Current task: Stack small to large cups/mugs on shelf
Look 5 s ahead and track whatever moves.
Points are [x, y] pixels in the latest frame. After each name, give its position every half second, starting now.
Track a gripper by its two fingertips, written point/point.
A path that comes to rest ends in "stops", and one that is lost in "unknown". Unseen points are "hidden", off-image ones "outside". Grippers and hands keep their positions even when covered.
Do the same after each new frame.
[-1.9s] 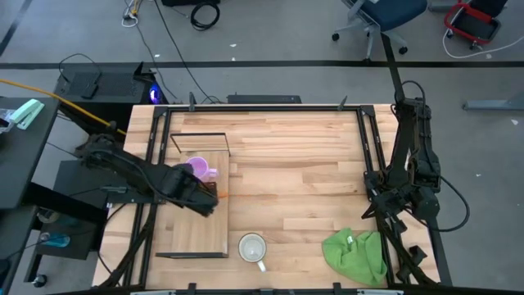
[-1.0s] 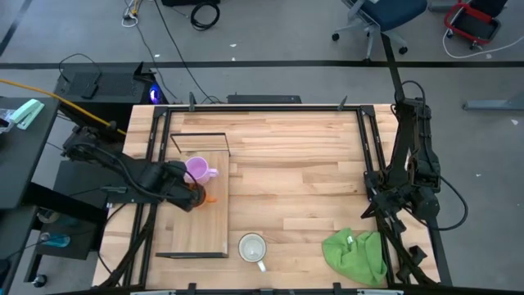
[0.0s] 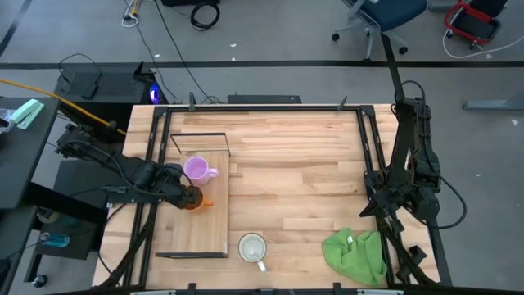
robot's left gripper: [182, 196]/[183, 196] [181, 196]/[183, 196] [182, 197]/[183, 197] [179, 196]/[186, 197] [185, 191]/[193, 191] [188, 184]/[195, 184] [218, 184]/[222, 184] [225, 200]/[225, 201] [206, 194]/[207, 194] [188, 187]/[189, 187] [185, 181]/[185, 181]
robot's right gripper: [360, 217]/[360, 216] [360, 217]/[360, 216] [360, 217]/[360, 216] [360, 217]/[360, 216] [360, 217]/[360, 216] [360, 217]/[360, 216] [360, 217]/[360, 216] [360, 217]/[360, 216] [354, 209]/[354, 208] [340, 192]/[340, 191] [323, 182]/[323, 181]

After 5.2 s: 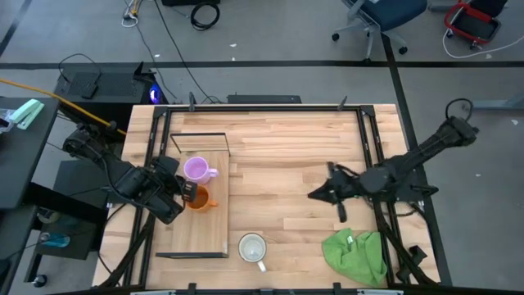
robot's left gripper: [186, 180]/[186, 180] [188, 175]/[188, 175] [188, 175]/[189, 175] [188, 174]/[189, 175] [188, 174]/[189, 174] [188, 174]/[189, 174] [188, 174]/[189, 175] [188, 174]/[189, 175] [209, 181]/[209, 181] [238, 191]/[238, 192] [250, 210]/[250, 211]
robot's right gripper: [308, 195]/[308, 194] [277, 190]/[277, 190] [247, 193]/[247, 193] [229, 208]/[229, 208] [222, 210]/[222, 210] [218, 204]/[218, 204] [215, 199]/[215, 199] [228, 193]/[228, 193] [267, 192]/[267, 192] [308, 193]/[308, 193] [321, 190]/[321, 190]

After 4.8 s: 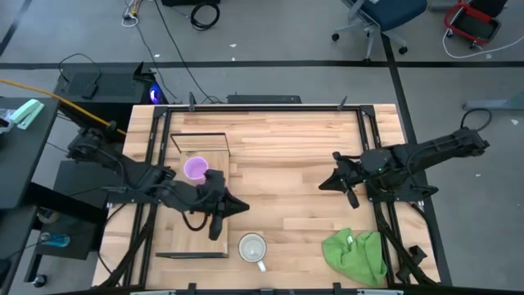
robot's left gripper: [249, 206]/[249, 207] [253, 218]/[253, 218] [252, 224]/[252, 225] [246, 232]/[246, 232] [246, 234]/[246, 235] [246, 234]/[248, 236] [245, 229]/[249, 236] [245, 231]/[249, 238] [244, 231]/[247, 238] [245, 233]/[247, 237] [251, 238]/[252, 239]

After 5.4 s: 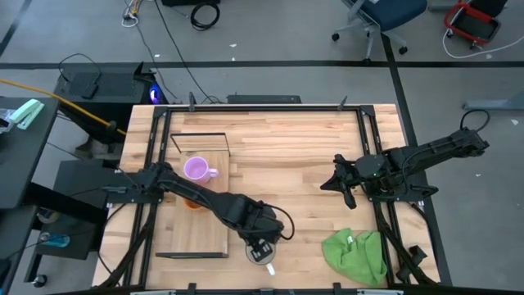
white mug: [260, 252] [257, 238] [257, 228] [261, 219] [249, 217] [218, 222] [196, 225] [193, 228] [194, 231] stops
robot's left gripper: [255, 237]/[255, 238] [244, 221]/[244, 222] [244, 216]/[245, 216] [246, 210]/[247, 210] [235, 213]/[236, 214] [197, 221]/[198, 221] [176, 225]/[177, 225] [175, 225]/[176, 225] [177, 230]/[178, 230] stops
robot's right gripper: [320, 188]/[320, 188] [321, 189]/[321, 188] [324, 191]/[324, 191] [328, 201]/[328, 201] [331, 206]/[331, 206] [330, 204]/[330, 203] stops

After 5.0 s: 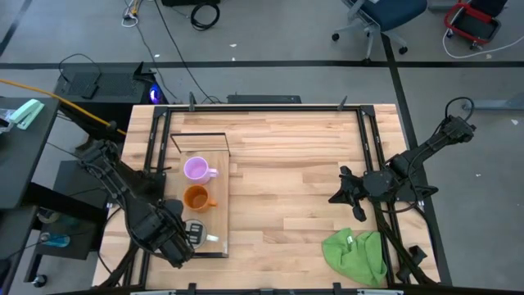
robot's left gripper: [178, 232]/[179, 232] [181, 233]/[182, 233] [182, 236]/[183, 236] [178, 235]/[179, 235] [177, 230]/[178, 230] [175, 233]/[180, 234] [174, 233]/[180, 234] [178, 228]/[186, 229] [176, 227]/[185, 228] [168, 218]/[176, 220] [174, 198]/[180, 201]

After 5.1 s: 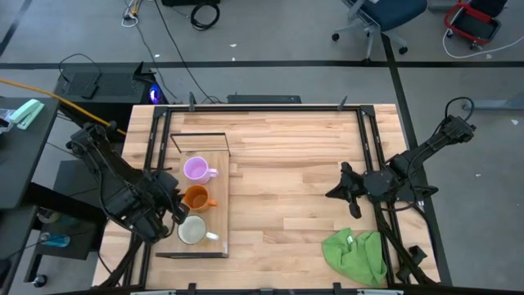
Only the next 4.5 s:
robot's left gripper: [180, 192]/[184, 196] [195, 209]/[197, 214] [199, 213]/[200, 218] [203, 186]/[204, 189] [187, 182]/[189, 185] [189, 180]/[190, 182] [184, 177]/[185, 179] [195, 175]/[197, 176] [226, 191]/[227, 193] [210, 211]/[208, 214]
robot's right gripper: [326, 197]/[326, 197] [322, 186]/[322, 185] stops

